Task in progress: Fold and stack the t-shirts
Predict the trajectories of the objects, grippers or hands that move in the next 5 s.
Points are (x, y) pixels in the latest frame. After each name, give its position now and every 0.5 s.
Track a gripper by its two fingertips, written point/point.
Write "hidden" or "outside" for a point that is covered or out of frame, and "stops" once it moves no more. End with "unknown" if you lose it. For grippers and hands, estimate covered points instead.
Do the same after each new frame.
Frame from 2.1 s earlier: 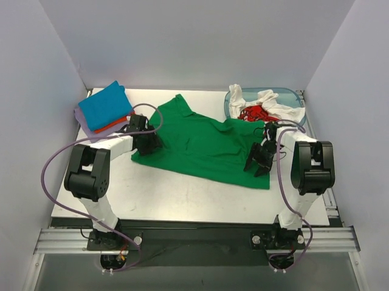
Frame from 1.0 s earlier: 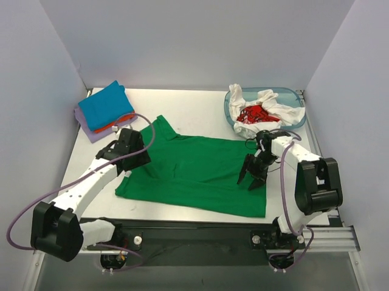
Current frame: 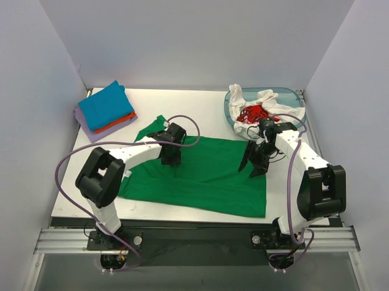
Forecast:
robot's left gripper: (171, 164)/(177, 164) (173, 165)/(175, 165) (174, 165)/(174, 165) (177, 164)/(177, 164) (182, 167)/(182, 167) (180, 159)/(188, 160) (159, 146)/(164, 145) (154, 152)/(158, 152) (154, 152)/(158, 152) (157, 152)/(157, 152) (157, 150)/(157, 150)

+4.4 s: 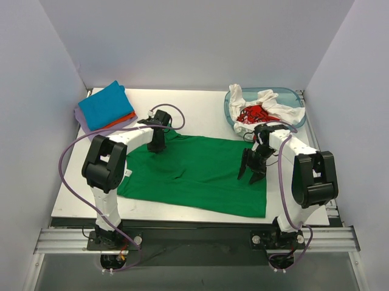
green t-shirt: (194, 173) (194, 173) (194, 173) (194, 173) (194, 173) (194, 173) (192, 176) (189, 180) stops
robot's left gripper: (157, 152)/(157, 152) (157, 151)/(157, 151) (159, 147)/(159, 147) (162, 148)/(162, 148) (155, 141)/(168, 140) (152, 163)/(165, 160) (148, 170)/(161, 166) (143, 179)/(155, 173) (141, 182)/(154, 176) (143, 159)/(157, 153) (138, 158)/(152, 151)
robot's right gripper: (239, 178)/(249, 183) (239, 178)/(249, 183) (239, 178)/(249, 183) (239, 178)/(249, 183) (240, 176)/(251, 180) (240, 179)/(250, 182) (237, 182)/(248, 185) (235, 185)/(246, 188) (234, 186)/(245, 189) (244, 150)/(255, 152) (244, 145)/(253, 146)

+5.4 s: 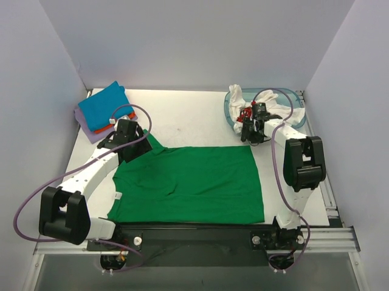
green t-shirt: (187, 182) (187, 182) (187, 182) (187, 182) (187, 182) (187, 182) (187, 182) (187, 182) (189, 179) (191, 171) (191, 166)
robot's left gripper: (136, 155)/(150, 148) (135, 154)/(149, 147) (134, 154)/(148, 147) (136, 142)/(146, 137) (139, 132)/(146, 128) (139, 132)/(145, 130) (141, 130)/(144, 129) (142, 130)/(142, 130) (144, 123)/(144, 123) (145, 104)/(145, 104) (142, 120)/(142, 120)
robot's right gripper: (244, 140)/(252, 142) (245, 146)/(254, 147) (248, 147)/(252, 148) (248, 147)/(250, 148) (248, 147)/(250, 148) (249, 147)/(250, 148) (249, 147)/(251, 148) (249, 147)/(251, 148) (253, 145)/(255, 145) (254, 132)/(255, 133) (253, 134)/(255, 134)

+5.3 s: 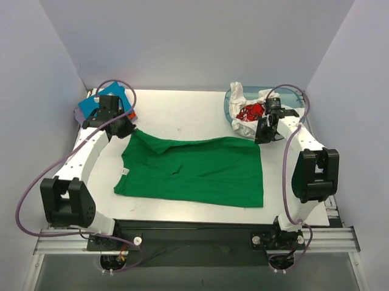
robot's left gripper: (135, 130)/(135, 130) (130, 148)/(130, 148) (129, 156)/(129, 156) (130, 161)/(130, 161) (130, 162)/(130, 162) (125, 159)/(125, 159) (125, 158)/(125, 158) (126, 158)/(126, 158) (126, 158)/(126, 158) (125, 164)/(125, 164) (129, 179)/(129, 179)
robot's right gripper: (256, 142)/(258, 142) (258, 154)/(260, 154) (258, 165)/(262, 165) (252, 164)/(262, 165) (203, 162)/(212, 160) (162, 176)/(170, 173) (155, 181)/(163, 178) (152, 179)/(160, 176) (156, 176)/(158, 175) (159, 177)/(161, 177) (167, 186)/(169, 185)

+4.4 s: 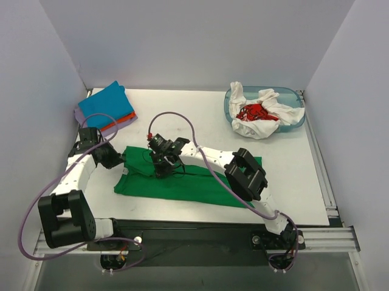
green t-shirt: (193, 177) (192, 178) (192, 178) (192, 178) (193, 178) (193, 178) (195, 175) (196, 171) (195, 170) (195, 170) (196, 167)
robot's left gripper: (124, 160)/(124, 160) (128, 176)/(128, 176) (131, 185)/(131, 185) (127, 186)/(132, 178) (139, 166)/(145, 160) (149, 173)/(158, 166) (156, 162)/(165, 156) (159, 140)/(168, 136) (156, 129)/(166, 125) (157, 151)/(167, 147) (160, 153)/(170, 149)
robot's right gripper: (157, 176)/(159, 176) (164, 183)/(166, 182) (172, 190)/(174, 189) (172, 188)/(180, 185) (209, 160)/(219, 159) (226, 164)/(235, 165) (226, 169)/(234, 171) (223, 182)/(232, 183) (219, 171)/(229, 172) (227, 184)/(237, 185) (226, 186)/(235, 187)

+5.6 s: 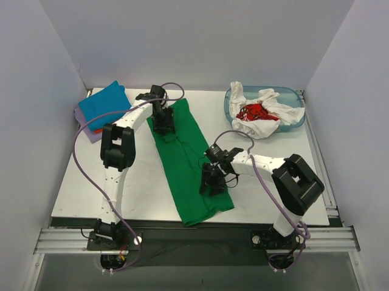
robot's left gripper: (165, 135)/(175, 133) (173, 128)/(182, 128) (178, 126)/(187, 124) (172, 112)/(183, 111) (149, 186)/(161, 184) (148, 201)/(159, 198) (149, 209)/(160, 205) (153, 210)/(159, 208) (157, 212)/(159, 210) (158, 211)/(158, 211) (156, 212)/(156, 212)
robot's right gripper: (200, 192)/(210, 194) (185, 196)/(195, 198) (187, 193)/(197, 194) (204, 198)/(215, 199) (207, 207)/(214, 207) (211, 213)/(218, 212) (211, 216)/(216, 216) (211, 217)/(215, 216) (211, 217)/(215, 216) (212, 217)/(214, 217) (215, 218)/(217, 218)

